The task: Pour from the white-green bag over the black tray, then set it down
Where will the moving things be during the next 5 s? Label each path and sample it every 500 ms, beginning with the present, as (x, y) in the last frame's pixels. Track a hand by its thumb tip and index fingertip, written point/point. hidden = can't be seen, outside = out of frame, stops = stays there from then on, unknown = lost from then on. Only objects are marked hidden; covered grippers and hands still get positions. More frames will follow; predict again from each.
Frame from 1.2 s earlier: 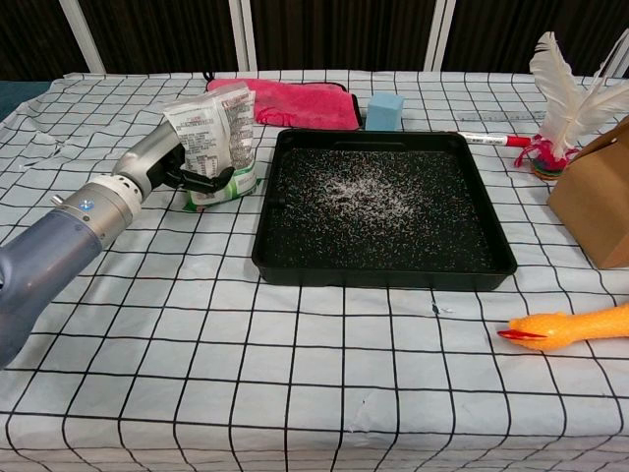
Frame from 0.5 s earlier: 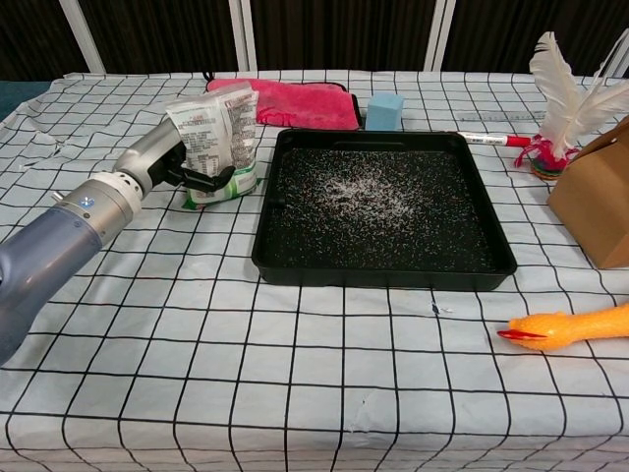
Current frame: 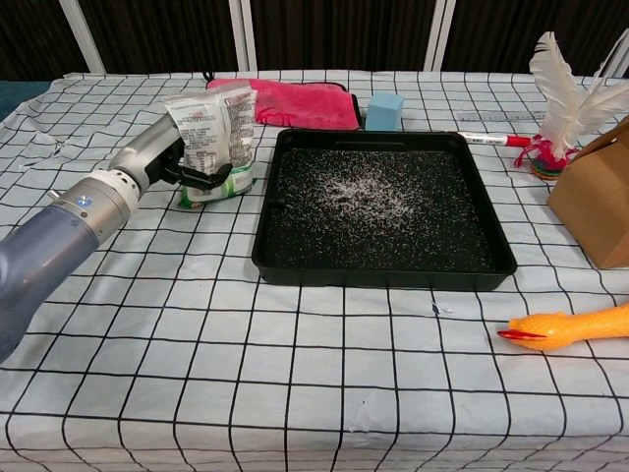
white-green bag: (215, 143) (218, 86) (271, 46) (304, 59) (308, 66) (308, 74) (312, 80) (310, 85) (307, 89) stops
robot hand: (231, 165)/(223, 124) (233, 113)/(226, 69) (275, 75)/(280, 33) (302, 89)/(316, 48) (301, 96)/(320, 56) (298, 100)/(321, 64) (300, 102)/(324, 71) (296, 103)/(322, 75) (292, 105)/(319, 79) stops

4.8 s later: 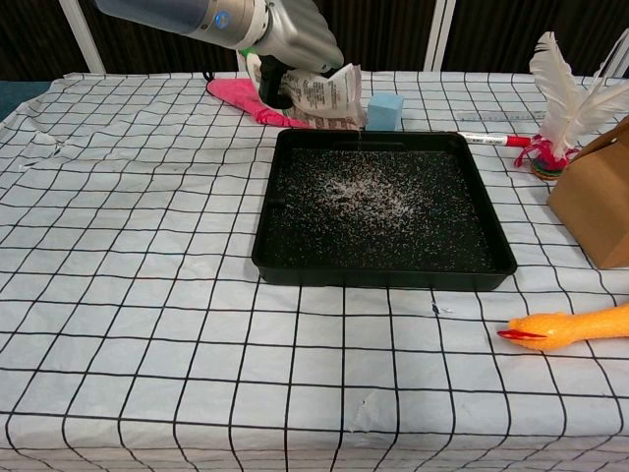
white-green bag: (307, 90) (307, 86) (297, 67) (274, 37) (232, 35) (217, 91) (233, 128) (233, 132) (234, 140) stops
robot hand: (291, 105)/(319, 81) (294, 105)/(320, 76) (292, 90)/(309, 54) (280, 61)/(282, 19) (246, 52)/(236, 12) (235, 108)/(224, 68) (251, 144)/(241, 105) (251, 147)/(241, 108) (255, 171)/(247, 103) (236, 167)/(234, 89) (202, 164)/(214, 84)

